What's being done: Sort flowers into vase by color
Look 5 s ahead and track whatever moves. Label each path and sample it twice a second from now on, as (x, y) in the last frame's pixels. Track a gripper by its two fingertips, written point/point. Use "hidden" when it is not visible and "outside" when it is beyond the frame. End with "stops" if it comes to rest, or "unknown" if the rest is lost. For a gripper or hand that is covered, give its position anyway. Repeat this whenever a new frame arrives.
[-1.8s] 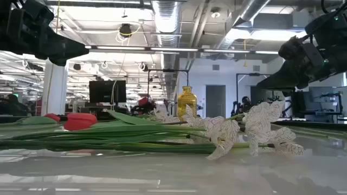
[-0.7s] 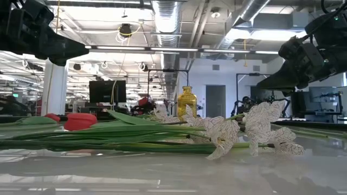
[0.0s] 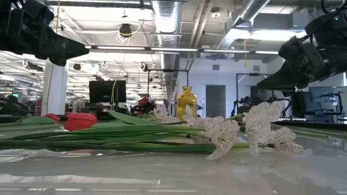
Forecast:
black tulip: (310, 131) (310, 131) (310, 131) (310, 131) (310, 131) (310, 131) (310, 131) (310, 131) (319, 110) (317, 75) (243, 41)
robot's left gripper: (87, 52)/(84, 49) (87, 52)/(84, 49) (88, 49)/(85, 42) (88, 51)/(86, 44) (86, 40)/(81, 33) (96, 48)/(92, 43) (101, 49)/(98, 44) stops
robot's right gripper: (255, 87)/(255, 88) (255, 87)/(255, 88) (250, 71)/(250, 72) (274, 67)/(271, 68) (298, 88)/(294, 89) (335, 119)/(330, 119) (334, 124)/(329, 124) (344, 127)/(317, 126) outside/(343, 144) (337, 92)/(337, 92) (196, 16)/(196, 16)

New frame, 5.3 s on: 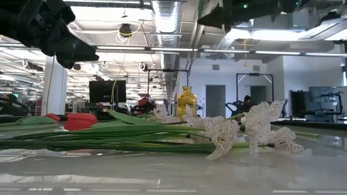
black tulip: (198, 21) (192, 35) (193, 54) (197, 66) stops
black tulip: hidden hidden hidden hidden hidden hidden hidden hidden hidden (237, 73) (204, 46)
robot's left gripper: (98, 58)/(95, 54) (95, 65)/(93, 62) (95, 66)/(92, 63) (95, 66)/(92, 62) (95, 66)/(92, 62) (94, 74)/(92, 69) (99, 57)/(95, 52) stops
robot's right gripper: (196, 23)/(196, 23) (189, 41)/(189, 41) (190, 56)/(192, 58) (203, 53)/(207, 60) (225, 47)/(230, 56) (230, 81)/(242, 87) (230, 113)/(242, 117) (232, 122)/(241, 126) (236, 116)/(236, 116) (233, 54)/(234, 54) outside

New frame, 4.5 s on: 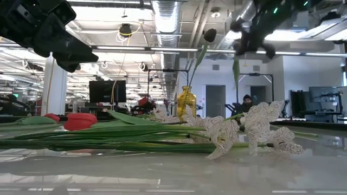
black tulip: (237, 73) (204, 46) (178, 26) (176, 34) (174, 42) (176, 53) (177, 63) (177, 68) (177, 72) stops
robot's right gripper: (233, 54)/(234, 54) outside outside (160, 8)/(160, 8) (163, 21)/(163, 21) (165, 26)/(165, 26) (166, 35)/(168, 35) (172, 40)/(177, 38) (181, 47)/(185, 47) (186, 36)/(190, 40) (156, 49)/(160, 53)

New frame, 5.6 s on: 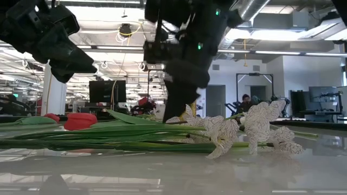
red tulip: (133, 123) (133, 123) (136, 96) (168, 45) (191, 26) (194, 36) (193, 43) (189, 51) (185, 60) (180, 69) (179, 70)
robot's left gripper: (96, 71)/(93, 64) (96, 85)/(93, 79) (97, 85)/(95, 80) (97, 86)/(94, 81) (97, 86)/(95, 81) (98, 85)/(95, 80) (98, 85)/(96, 80) (97, 86)/(95, 81) (97, 86)/(95, 81) (98, 85)/(95, 80) (76, 95)/(68, 89)
robot's right gripper: (164, 127)/(167, 122) (170, 136)/(171, 134) (170, 107)/(170, 107) (172, 36)/(172, 36) (186, 21)/(186, 21) (193, 31)/(193, 31) (192, 37)/(192, 37) (186, 47)/(186, 47) (182, 53)/(185, 54) (190, 59)/(195, 59) (189, 19)/(190, 26)

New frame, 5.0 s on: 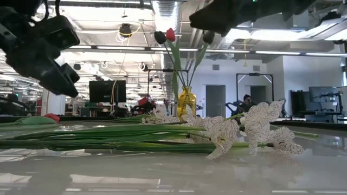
red tulip: (24, 122) (24, 122) (24, 122) (24, 122) (27, 123) (32, 123) (37, 123) (51, 123) (55, 123) stops
robot's left gripper: (76, 95)/(68, 89) (59, 88)/(60, 88) (35, 98)/(39, 100) (23, 116)/(27, 119) (21, 118)/(26, 121) (20, 125)/(25, 127) (46, 121)/(47, 122) (87, 113)/(87, 113) (75, 118)/(79, 117) (63, 120)/(70, 119) (63, 126)/(69, 128)
robot's right gripper: (189, 19)/(190, 26) (192, 5)/(191, 15) (193, 9)/(192, 18) (193, 11)/(192, 20) (193, 11)/(192, 20) (194, 15)/(193, 24) (196, 17)/(195, 26) (197, 17)/(196, 27) (197, 22)/(196, 31) stops

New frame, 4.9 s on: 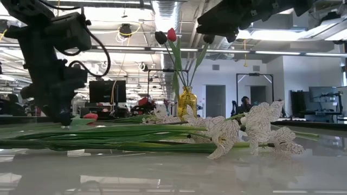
red tulip: (55, 123) (56, 123) (98, 91) (85, 32) (89, 22) (98, 24) (128, 24) (164, 23) (201, 23) (201, 28) (199, 38)
robot's left gripper: (60, 124)/(67, 125) (68, 125)/(72, 126) (104, 88)/(104, 88) (108, 6)/(108, 5) outside outside (126, 2)/(126, 2) (125, 29)/(123, 26) (119, 46)/(118, 44) (117, 52)/(116, 50) (116, 54)/(115, 52)
robot's right gripper: (197, 23)/(196, 32) (199, 28)/(198, 37) (199, 28)/(199, 37) (179, 11)/(178, 24) (119, 3)/(125, 15) outside/(112, 8) (110, 10)/(113, 14) (143, 25)/(144, 26) (199, 23)/(199, 23) (200, 32)/(201, 32) (198, 35)/(198, 35)

